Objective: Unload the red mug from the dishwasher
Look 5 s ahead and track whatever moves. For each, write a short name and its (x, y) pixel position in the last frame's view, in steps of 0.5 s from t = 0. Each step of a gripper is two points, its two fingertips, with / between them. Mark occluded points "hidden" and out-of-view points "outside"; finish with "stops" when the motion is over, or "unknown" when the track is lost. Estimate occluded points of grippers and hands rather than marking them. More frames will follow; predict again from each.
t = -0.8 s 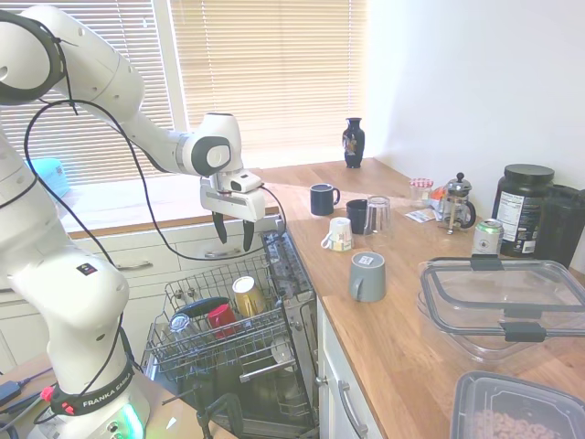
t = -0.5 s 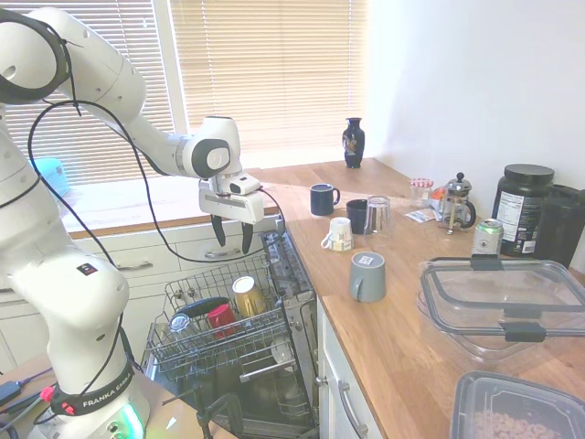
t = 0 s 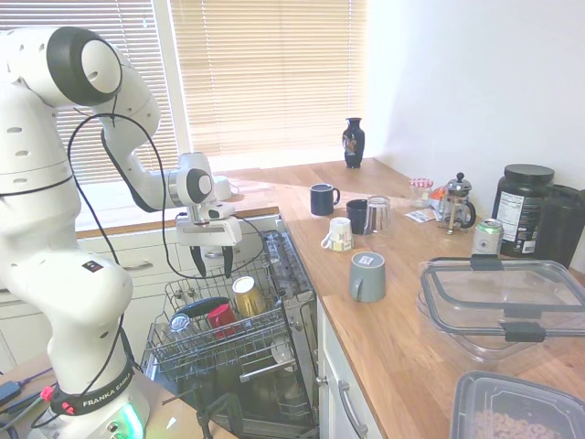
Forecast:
red mug: (222, 321) (222, 321) (222, 321) (222, 321) (222, 321) (222, 321) (222, 320) (222, 319) (218, 307) (224, 271) (244, 235)
gripper: (228, 274)/(206, 273) (229, 294)/(207, 298) (225, 309)/(202, 315) (232, 314)/(209, 320) (233, 318)/(210, 325) (233, 325)/(209, 331) (228, 326)/(210, 331) (222, 326)/(216, 328) (218, 321)/(218, 321) (214, 272)/(213, 272) (247, 230)/(247, 230)

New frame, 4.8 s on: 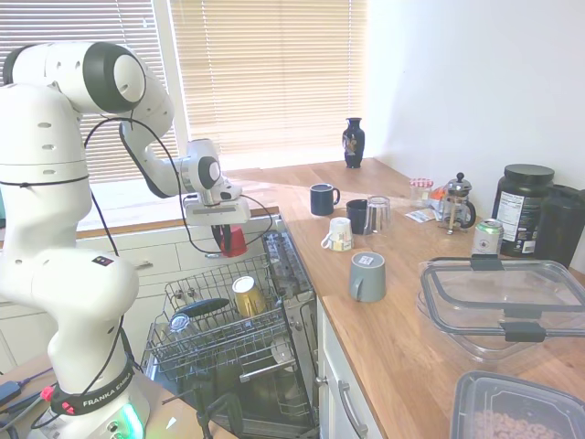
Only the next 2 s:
red mug: (231, 241) (264, 225) (296, 208) (301, 213) (305, 219)
gripper: (230, 246)/(229, 246) (269, 216)/(268, 216) (290, 217)/(289, 217) (298, 227)/(298, 227) (298, 230)/(298, 229)

